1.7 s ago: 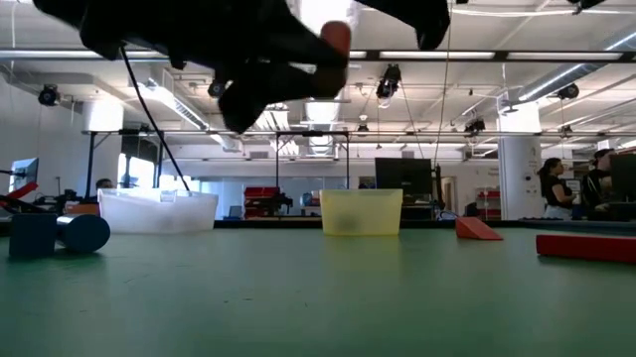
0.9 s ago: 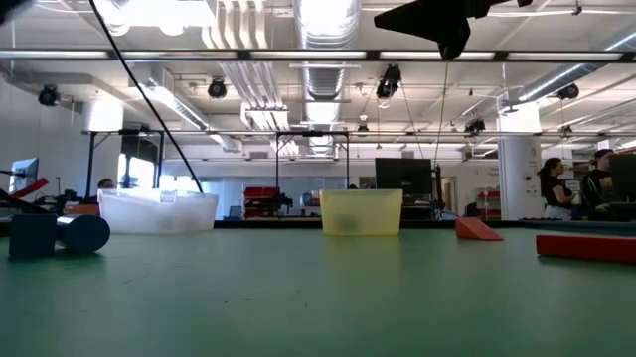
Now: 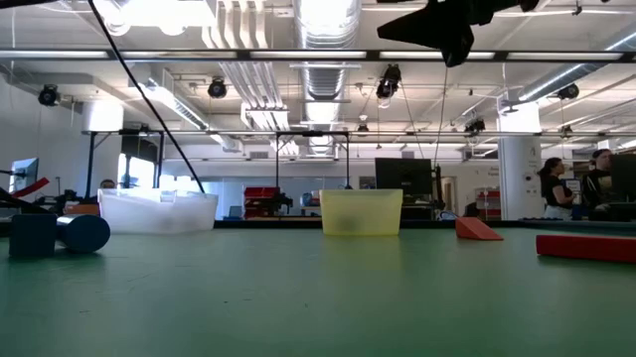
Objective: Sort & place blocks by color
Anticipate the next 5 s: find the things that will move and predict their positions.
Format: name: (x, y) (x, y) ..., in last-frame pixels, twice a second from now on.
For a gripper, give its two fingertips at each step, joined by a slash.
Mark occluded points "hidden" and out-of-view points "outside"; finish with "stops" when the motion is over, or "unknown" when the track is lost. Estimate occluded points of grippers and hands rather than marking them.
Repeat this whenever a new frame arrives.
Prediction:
red triangular block: (476, 229) (476, 229) (476, 229) (476, 229) (476, 229) (476, 229) (437, 182) (388, 123) (339, 63) (328, 50) (311, 69)
robot's left gripper: outside outside (194, 11)/outside (263, 18)/(243, 9) outside outside outside outside outside (315, 44)/(314, 14) (320, 54)/(320, 32)
robot's right gripper: outside/(378, 32) (386, 34)/(391, 65) (415, 106)/(432, 128) (463, 165)/(491, 177) (463, 203)/(493, 204) (464, 235)/(494, 231) (468, 237)/(481, 235) (368, 118)/(374, 126) (335, 58)/(338, 69) (333, 53)/(335, 64) (332, 52)/(335, 64)

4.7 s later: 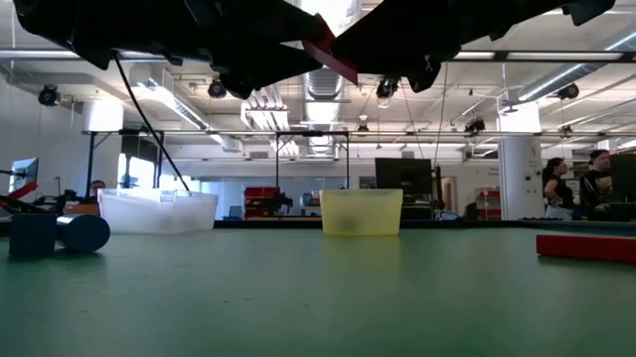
red triangular block: (328, 50) (300, 82) (272, 115) (211, 155) (162, 181) hidden hidden hidden hidden hidden hidden
robot's left gripper: (318, 60)/(320, 33) (320, 49)/(320, 36) (303, 84)/(306, 78) (188, 146)/(197, 148) (146, 178)/(157, 182) (148, 177)/(162, 183) (202, 139)/(213, 135) (239, 80)/(244, 65) stops
robot's right gripper: (333, 52)/(335, 64) (332, 53)/(336, 66) (344, 46)/(352, 69) (369, 60)/(380, 78) (368, 68)/(380, 85) (369, 67)/(380, 85) (371, 63)/(380, 85) (399, 31)/(400, 75) outside/(448, 41) (544, 89)/(560, 119) (609, 211)/(617, 202)

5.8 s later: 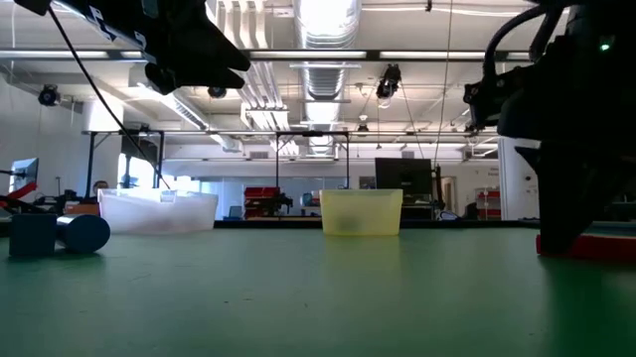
long red block: (587, 248) (585, 248) (509, 152) (457, 107) (405, 61) (403, 38) (397, 16) (378, 6) (348, 4) (348, 6) (306, 66)
robot's left gripper: (240, 81)/(245, 67) (240, 81)/(245, 67) (244, 80)/(249, 65) (246, 82)/(251, 67) (252, 73)/(257, 55) (269, 93)/(276, 78) (303, 61)/(306, 34) (326, 26)/outside (354, 14)/outside (355, 4)/outside (318, 92)/(322, 84)
robot's right gripper: (556, 253)/(570, 245) (556, 263)/(561, 259) (464, 146)/(469, 150) (417, 82)/(424, 87) (375, 41)/(380, 49) (378, 13)/(378, 29) outside outside outside outside outside

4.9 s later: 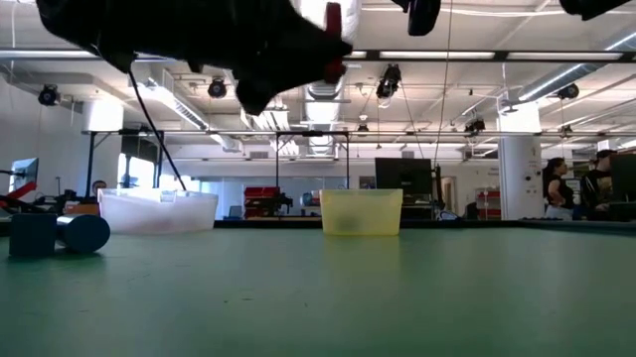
long red block: (333, 44) (197, 157) (176, 177) hidden hidden hidden hidden hidden hidden hidden hidden
orange cube: hidden hidden hidden hidden hidden hidden hidden hidden (633, 242) (469, 195) (377, 129)
robot's left gripper: (341, 63)/(345, 51) (191, 163)/(199, 164) (162, 179)/(171, 182) (162, 178)/(176, 183) (218, 131)/(228, 126) (246, 68)/(250, 53) (246, 70)/(250, 55) (247, 69)/(251, 54) (249, 66)/(252, 51) (276, 33)/(275, 12) outside
robot's right gripper: outside outside outside/(363, 4) outside/(364, 16) (369, 20)/(376, 61) (477, 68)/(456, 108) outside/(595, 182) outside outside (485, 221)/(458, 207) (384, 134)/(357, 151)

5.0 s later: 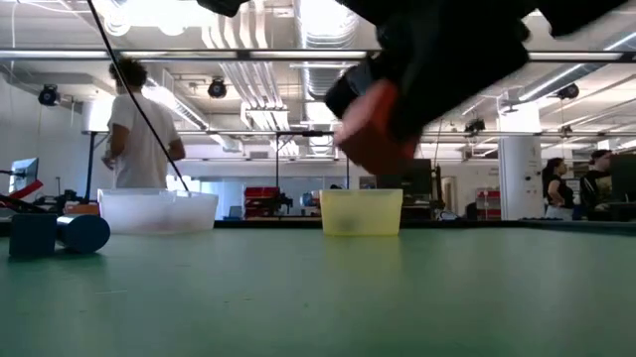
orange cube: (377, 129) (309, 75) (307, 66) (299, 64) (296, 63) (294, 62) (240, 60) hidden hidden hidden hidden
robot's left gripper: outside (277, 39)/(257, 32) (290, 38)/(275, 39) (288, 40)/(261, 39) (302, 54)/(278, 59) (298, 59)/(283, 62) (248, 62)/(231, 55) outside outside (70, 112)/(29, 106) (86, 119)/(54, 118)
robot's right gripper: (384, 134)/(357, 151) (309, 71)/(292, 98) (304, 48)/(288, 80) (296, 60)/(283, 90) (293, 52)/(280, 84) (292, 45)/(278, 82) (324, 54)/(302, 113) (334, 35)/(315, 84) (390, 59)/(370, 113) (628, 186)/(610, 187) outside

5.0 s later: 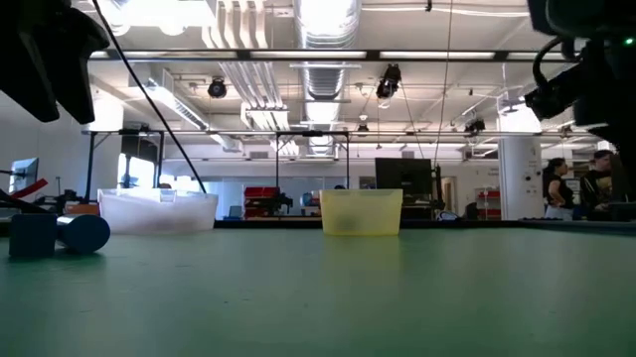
orange rectangular block: hidden hidden (631, 240) (545, 160) (412, 18) (364, 6) hidden hidden hidden hidden hidden
robot's left gripper: (87, 119)/(54, 118) (108, 111)/(84, 116) (106, 114)/(82, 120) (142, 96)/(110, 93) outside outside outside outside outside outside (97, 157)/(100, 156)
robot's right gripper: outside outside outside (523, 175)/(537, 185) outside/(407, 19) outside outside outside/(290, 56) (313, 6)/(294, 65) outside/(308, 52) outside/(316, 46)

